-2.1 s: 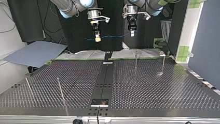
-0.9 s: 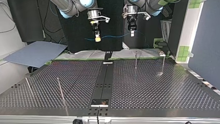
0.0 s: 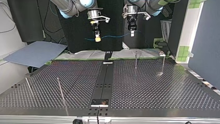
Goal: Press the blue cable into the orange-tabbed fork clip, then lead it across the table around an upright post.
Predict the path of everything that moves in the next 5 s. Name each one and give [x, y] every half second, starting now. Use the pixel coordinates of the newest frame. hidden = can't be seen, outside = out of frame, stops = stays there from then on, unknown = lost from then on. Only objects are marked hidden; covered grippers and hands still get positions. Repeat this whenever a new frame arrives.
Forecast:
blue cable: [119, 37] [119, 37] [119, 37] [119, 37] [119, 37] [119, 37] [119, 36] [119, 35] [119, 34] [119, 33] [120, 32]
robot's right gripper: [98, 39] [98, 39] [98, 39] [98, 39] [98, 39] [98, 39] [98, 39] [98, 39] [99, 39] [99, 34] [99, 35]

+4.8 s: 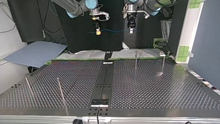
blue cable: [120, 32] [121, 33] [123, 37] [125, 40] [127, 46] [128, 48] [129, 49] [129, 50] stops
robot's left gripper: [131, 33] [133, 33] [138, 34] [140, 40] [143, 45] [142, 49] [143, 51] [143, 52] [143, 53] [144, 54] [143, 56]
robot's right gripper: [99, 32] [101, 39] [104, 39] [106, 42] [107, 47] [108, 53] [108, 51] [109, 52] stops

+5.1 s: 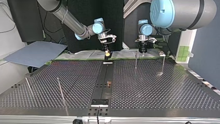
blue cable: [129, 51] [130, 51] [129, 52] [129, 52] [127, 56] [126, 56] [126, 56] [126, 57] stops
robot's left gripper: [143, 56] [145, 56] [144, 57] [145, 59] [145, 62] [145, 65] [144, 64] [146, 63] [146, 57] [143, 52] [141, 49]
robot's right gripper: [108, 54] [108, 53] [108, 55] [106, 57] [103, 60] [102, 63] stops

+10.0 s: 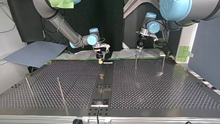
robot's left gripper: [139, 49] [135, 49] [129, 51] [129, 53] [132, 55] [132, 59] [131, 60] [131, 59] [129, 61] stops

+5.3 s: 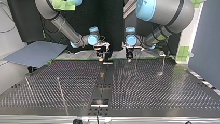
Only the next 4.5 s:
blue cable: [123, 58] [121, 59] [120, 60] [117, 65] [115, 70] [112, 76] [107, 83] [100, 89] [89, 94] [80, 95]
robot's left gripper: [130, 61] [129, 61] [126, 62] [124, 64] [124, 70] [125, 77] [126, 85] [124, 90] [117, 96] [108, 100]
robot's right gripper: [101, 59] [101, 59] [100, 62] [100, 67] [99, 73] [96, 80] [92, 87] [76, 95] [66, 95] [59, 96]

